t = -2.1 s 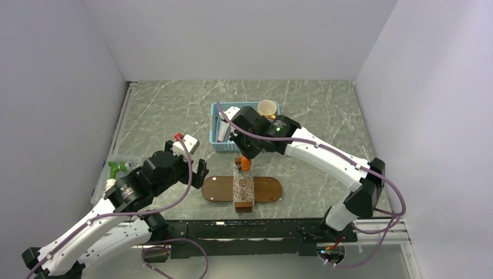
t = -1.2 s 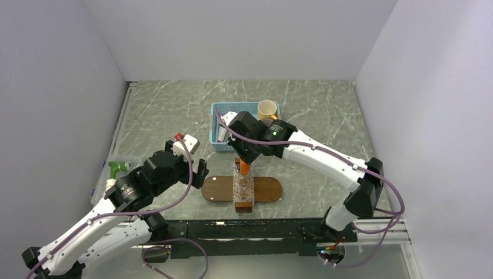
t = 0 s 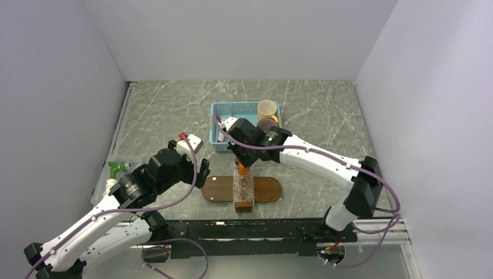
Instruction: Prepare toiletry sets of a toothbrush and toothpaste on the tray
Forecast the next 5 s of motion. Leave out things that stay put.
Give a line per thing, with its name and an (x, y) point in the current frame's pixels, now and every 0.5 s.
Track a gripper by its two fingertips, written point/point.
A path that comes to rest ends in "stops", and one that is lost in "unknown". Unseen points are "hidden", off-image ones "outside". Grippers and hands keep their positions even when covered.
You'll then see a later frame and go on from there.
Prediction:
robot's right gripper: (242, 161)/(242, 161) (242, 162)/(242, 162) (241, 162)/(244, 159) (236, 151)/(244, 146) (226, 126)/(234, 123) (231, 129)/(238, 126) (232, 136)/(238, 133) (232, 136)/(239, 134) (231, 137)/(236, 136) (232, 136)/(234, 136) (232, 123)/(234, 122)

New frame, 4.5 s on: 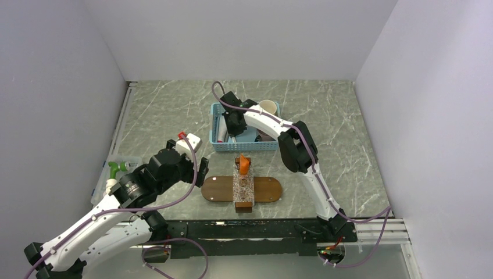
white toothbrush: (233, 128) (232, 122) (233, 103) (241, 100) (244, 104) (239, 105) (233, 105) (231, 104) (231, 111) (230, 127) (230, 149)
robot's left gripper: (186, 157)/(208, 169) (187, 156)/(208, 168) (191, 143)/(213, 155) (207, 134)/(227, 148) (220, 128)/(232, 139) (231, 133)/(234, 145) (235, 132)/(236, 142) (236, 135)/(236, 138) (236, 138)/(236, 138) (228, 156)/(228, 157) (222, 177)/(222, 178)
robot's right gripper: (232, 136)/(234, 136) (232, 124)/(234, 124) (234, 108)/(235, 108) (239, 105)/(241, 105) (245, 115)/(246, 114) (238, 114)/(238, 113) (231, 117)/(231, 117) (229, 116)/(229, 115) (231, 120)/(231, 117) (238, 130)/(242, 122) (244, 135)/(248, 123)

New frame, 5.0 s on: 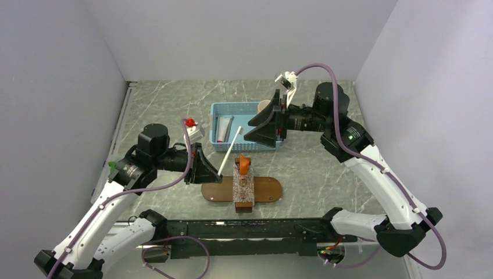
white toothbrush: (230, 151) (228, 162) (228, 162) (228, 163) (229, 165) (235, 171) (244, 166) (248, 161) (247, 163) (247, 165) (247, 168)
robot's left gripper: (221, 179)/(221, 179) (218, 189)/(218, 189) (219, 189)/(219, 189) (219, 189)/(219, 190) (219, 182)/(220, 193) (211, 168)/(219, 184) (198, 154)/(214, 165) (181, 146)/(203, 148) (167, 157)/(188, 154) (167, 165)/(189, 161) (166, 165)/(188, 161)
robot's right gripper: (244, 136)/(248, 123) (242, 144)/(243, 133) (237, 147)/(238, 139) (236, 147)/(236, 145) (236, 149)/(236, 148) (239, 157)/(240, 155) (244, 157)/(245, 155) (248, 152)/(249, 151) (248, 155)/(249, 153) (252, 160)/(253, 159) (247, 162)/(248, 160)

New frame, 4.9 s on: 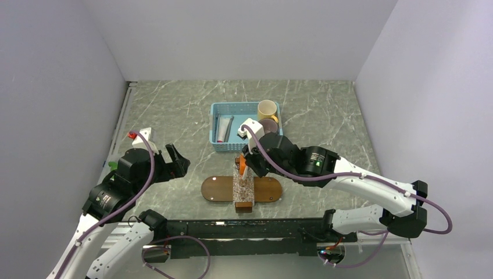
white toothbrush: (247, 167) (246, 170) (244, 172) (244, 173) stops
robot's right gripper: (247, 161)/(248, 160) (246, 163)/(247, 161) (244, 165)/(245, 164) (243, 168)/(245, 167) (242, 169)/(243, 168) (242, 168)/(243, 167) (241, 169)/(243, 168) (240, 169)/(242, 167) (239, 168)/(241, 166) (238, 170)/(242, 165) (231, 162)/(240, 153)

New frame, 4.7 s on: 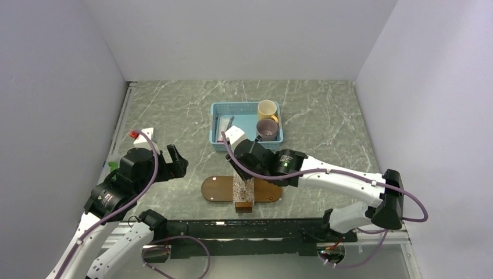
grey toothbrush: (230, 129) (230, 129) (230, 129) (230, 129) (230, 129) (230, 129) (230, 129) (230, 129) (231, 129) (235, 129) (240, 123)
robot's left gripper: (163, 164)/(187, 161) (163, 164)/(186, 161) (165, 157)/(189, 158) (164, 150)/(188, 154) (176, 146)/(199, 153) stops
robot's right gripper: (236, 168)/(242, 162) (228, 156)/(239, 146) (233, 136)/(245, 128) (235, 130)/(246, 126) (230, 125)/(241, 124) (227, 126)/(238, 126) (230, 122)/(240, 122) (229, 118)/(237, 119) (233, 118)/(234, 118) (236, 116)/(236, 116) (236, 98)/(236, 98)

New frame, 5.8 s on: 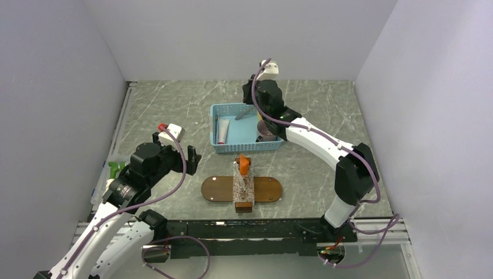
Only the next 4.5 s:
robot's right gripper: (244, 86)/(244, 86) (248, 101)/(254, 101) (242, 109)/(250, 112) (239, 107)/(251, 113) (233, 107)/(248, 116) (232, 103)/(247, 113) (236, 100)/(254, 107) (237, 100)/(255, 100) (225, 115)/(237, 115) (217, 124)/(224, 125)

